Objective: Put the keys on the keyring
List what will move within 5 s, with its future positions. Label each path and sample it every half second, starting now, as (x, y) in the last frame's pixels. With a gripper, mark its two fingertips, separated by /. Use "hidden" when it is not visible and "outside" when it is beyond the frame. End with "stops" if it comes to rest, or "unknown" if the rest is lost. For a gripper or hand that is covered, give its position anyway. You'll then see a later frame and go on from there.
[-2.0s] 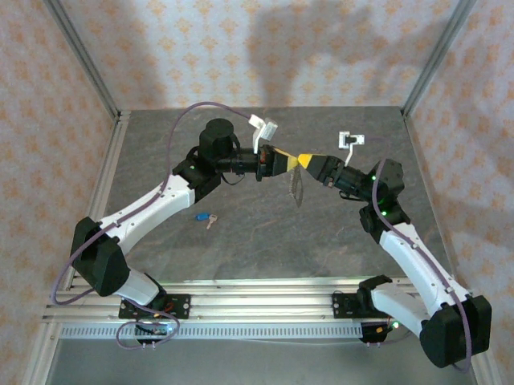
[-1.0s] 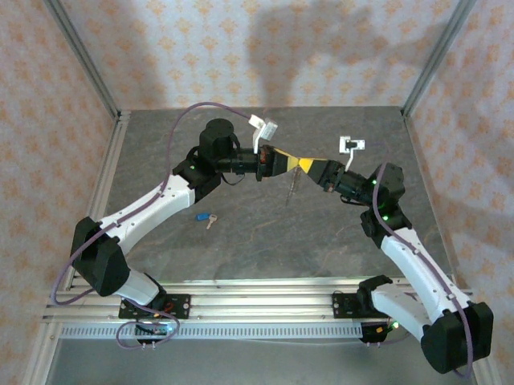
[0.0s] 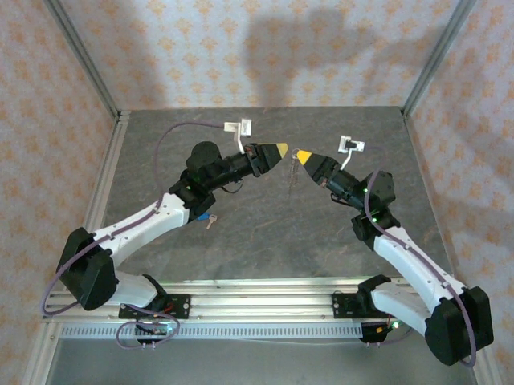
keyring with metal plate: (293, 172) (290, 170) (292, 170) (292, 170) (290, 172) (287, 175) (284, 177) (253, 156) (214, 128) (203, 129) (200, 125)
robot's left gripper: (282, 145)/(286, 145) (288, 150)/(292, 150) (290, 152)/(294, 152) (290, 150)/(294, 151) (294, 149)/(297, 150) (296, 149)/(296, 149) (291, 154)/(291, 154) (251, 128)/(251, 128) (200, 105)/(200, 105) (189, 101)/(189, 101) (190, 101)/(190, 101)
robot's right gripper: (299, 153)/(299, 153) (299, 151)/(299, 151) (299, 151)/(299, 151) (299, 151)/(299, 151) (299, 151)/(299, 151) (300, 151)/(300, 151) (328, 152)/(331, 154) (284, 191)/(291, 195) (221, 217)/(231, 215) (210, 220)/(218, 216) (210, 217)/(219, 213)

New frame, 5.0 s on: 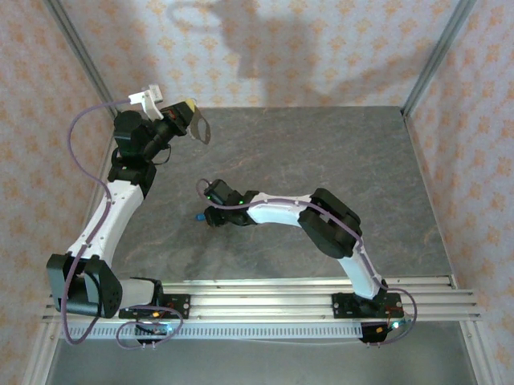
keyring with metal plate: (200, 125) (202, 124) (201, 125) (206, 128) (237, 146) (259, 162) (269, 174) (282, 178) stops
key with blue tag: (207, 219) (206, 219) (207, 218) (216, 214) (265, 189) (297, 172) (302, 168) (304, 165) (298, 166) (292, 168) (292, 167)
robot's left gripper: (190, 101)/(190, 101) (190, 102)/(190, 102) (190, 102)/(190, 102) (191, 102)/(191, 102) (220, 115)/(220, 115) (253, 139)/(253, 139) (267, 151)/(267, 151) (277, 155)/(277, 155) (288, 159)/(288, 159) stops
robot's right gripper: (210, 217)/(218, 213) (208, 216)/(214, 214) (208, 216)/(212, 215) (223, 211)/(223, 211) (274, 185)/(274, 185) (311, 162)/(311, 162) (310, 160)/(310, 160) (312, 158)/(312, 158) (307, 156)/(307, 156) (296, 159)/(296, 159) (301, 156)/(301, 156)

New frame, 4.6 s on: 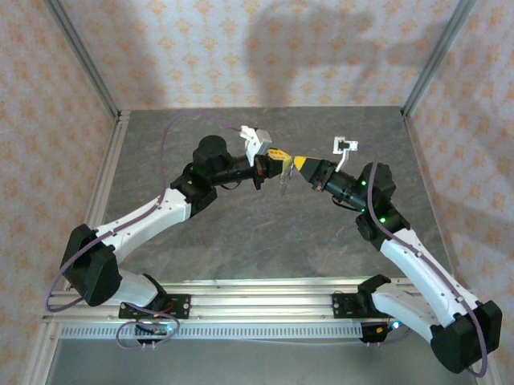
robot's right gripper: (297, 159)/(297, 159) (300, 155)/(300, 155) (298, 155)/(298, 155) (297, 153)/(297, 153) (306, 154)/(306, 154) (301, 158)/(301, 158) (300, 158)/(300, 158) (301, 158)/(301, 158) (301, 156)/(301, 156) (300, 154)/(300, 154) (304, 156)/(304, 156)

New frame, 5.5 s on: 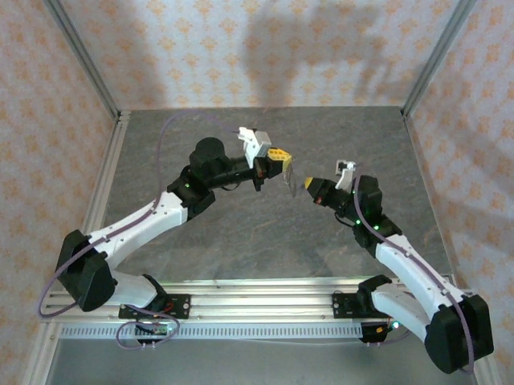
keyring with metal plate: (290, 176) (279, 178) (283, 176) (287, 173) (291, 171) stops
key with blue tag: (302, 189) (314, 210) (314, 202) (313, 194) (313, 185) (316, 157) (309, 145) (299, 152) (298, 151) (306, 153) (302, 156)
robot's left gripper: (290, 156)/(290, 156) (283, 158)/(283, 158) (289, 161)/(289, 161) (291, 161)/(291, 161) (289, 151)/(289, 151) (291, 146)/(291, 146) stops
robot's right gripper: (308, 180)/(308, 180) (316, 203)/(316, 203) (317, 202)/(317, 202) (317, 202)/(317, 202) (319, 179)/(319, 179) (327, 142)/(327, 142) (311, 136)/(311, 136) (304, 143)/(304, 143) (302, 142)/(302, 142) (313, 142)/(313, 142) (305, 144)/(305, 144)

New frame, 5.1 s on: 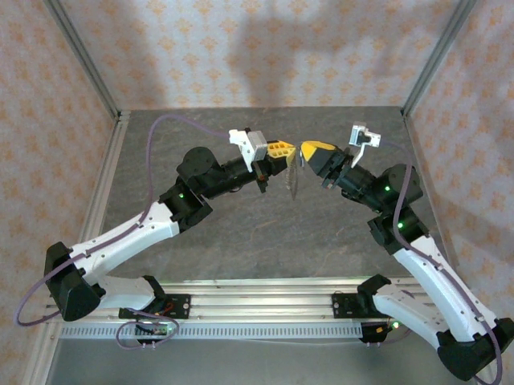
keyring with metal plate: (292, 174) (297, 176) (295, 174) (293, 172) (288, 172) (286, 170) (283, 159) (279, 146) (279, 145) (280, 146) (283, 149)
key with blue tag: (301, 156) (296, 158) (298, 160) (300, 161) (295, 164) (290, 158) (286, 149) (282, 139) (284, 136) (285, 136) (288, 140)
robot's left gripper: (294, 147)/(294, 147) (295, 148)/(295, 148) (295, 147)/(295, 147) (295, 148)/(295, 148) (294, 149)/(294, 149) (290, 145)/(290, 145) (274, 128)/(274, 128) (275, 124)/(275, 124) (279, 119)/(279, 119) stops
robot's right gripper: (304, 145)/(304, 145) (303, 143)/(303, 143) (303, 151)/(303, 151) (306, 151)/(306, 151) (301, 156)/(301, 156) (315, 154)/(319, 152) (317, 137)/(322, 138) (305, 121)/(311, 123) (296, 113)/(300, 116) (288, 115)/(290, 117) (286, 118)/(287, 119)

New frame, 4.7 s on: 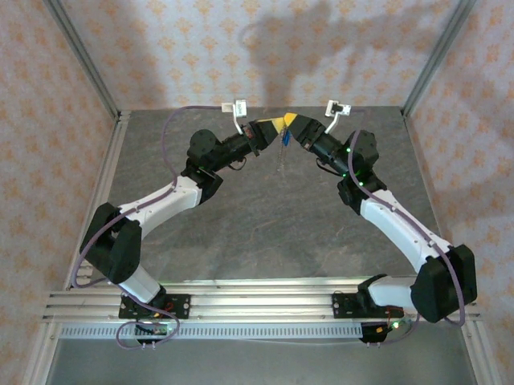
keyring with metal plate: (282, 147) (284, 151) (287, 155) (287, 156) (285, 153) (283, 149) stops
key with blue tag: (286, 136) (289, 142) (291, 147) (292, 148) (289, 144) (286, 140) (284, 137) (282, 136) (283, 136) (285, 136) (286, 135)
robot's left gripper: (282, 119)/(282, 119) (283, 122)/(283, 122) (285, 125)/(285, 125) (260, 112)/(267, 113) (259, 109)/(267, 110) (271, 113)/(275, 113) (273, 115)/(277, 115) (275, 116)/(278, 116) (281, 120)/(283, 120) (282, 121)/(283, 121) (284, 126)/(285, 126)
robot's right gripper: (286, 116)/(288, 117) (288, 121)/(289, 121) (292, 126)/(292, 126) (300, 135)/(300, 135) (289, 131)/(289, 131) (288, 125)/(288, 125) (286, 119)/(286, 119) stops

